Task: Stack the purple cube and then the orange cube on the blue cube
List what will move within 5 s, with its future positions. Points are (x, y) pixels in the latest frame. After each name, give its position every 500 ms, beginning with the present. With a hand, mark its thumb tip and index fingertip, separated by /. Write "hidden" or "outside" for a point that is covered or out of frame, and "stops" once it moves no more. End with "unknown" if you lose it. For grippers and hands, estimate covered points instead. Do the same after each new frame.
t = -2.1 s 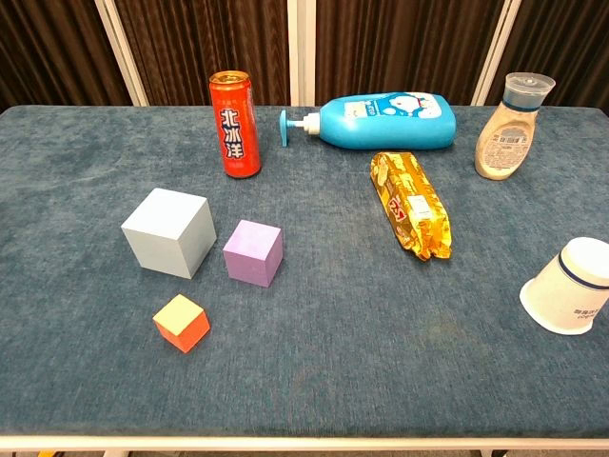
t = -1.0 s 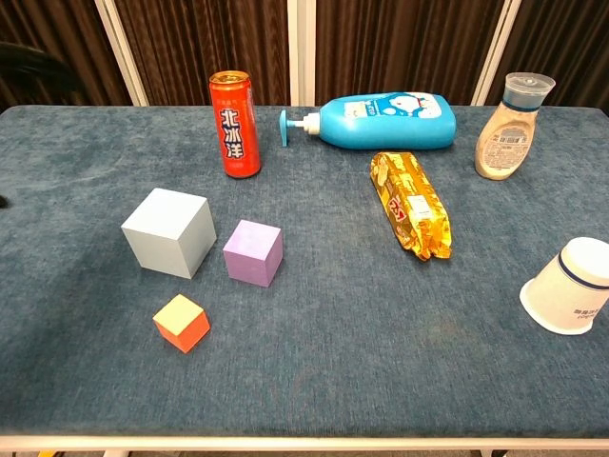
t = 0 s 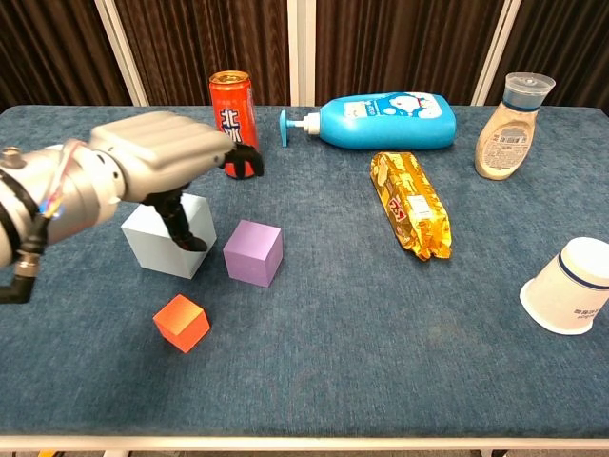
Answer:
purple cube: (253, 252) (253, 252) (253, 252) (253, 252) (255, 218) (215, 177) (180, 194) (178, 185) (174, 192) (168, 193) (163, 196)
five-fingered robot hand: (203, 248)/(259, 172) (226, 268)/(279, 200) (238, 273)/(265, 221) (247, 271)/(264, 228) (247, 236)/(265, 191) (205, 192)/(225, 148) (169, 211)/(194, 169) (166, 201)/(194, 159) (161, 207)/(190, 166) (155, 207)/(183, 167) (149, 210)/(179, 170)

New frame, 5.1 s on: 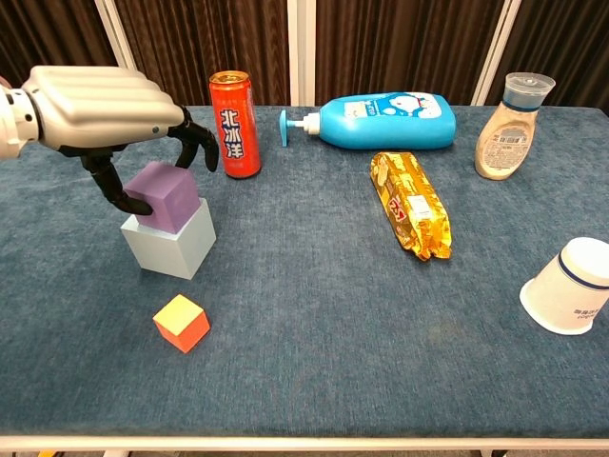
five-fingered robot hand: (148, 210)/(179, 170) (135, 210)/(215, 153) (68, 184)/(155, 101) (8, 199)/(67, 98) (26, 324)/(100, 246) (105, 338)/(160, 261) (130, 342)/(197, 276) (163, 346)/(233, 295) (171, 341)/(240, 297) (171, 343)/(226, 303) (167, 341)/(201, 301)

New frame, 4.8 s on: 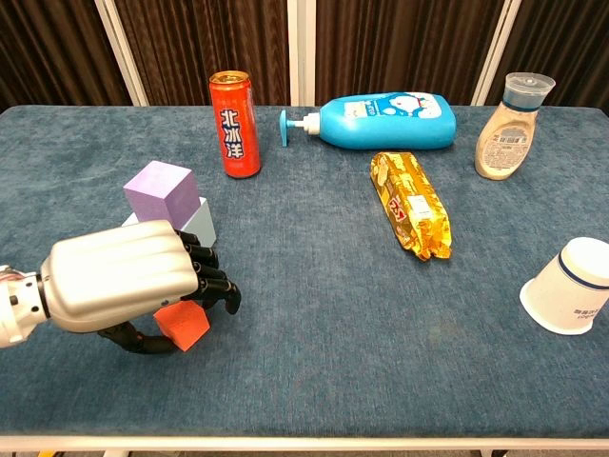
orange cube: (182, 322) (169, 312) (39, 229) (2, 119) (91, 94) (132, 126) (144, 151) (148, 159) (154, 161) stops
five-fingered robot hand: (171, 345)/(207, 306) (161, 335)/(192, 295) (32, 250)/(55, 209) (0, 141)/(16, 96) (92, 118)/(114, 76) (130, 147)/(152, 110) (141, 172)/(164, 136) (145, 180)/(168, 144) (151, 181)/(174, 146) (137, 186)/(171, 144) (65, 182)/(149, 105)

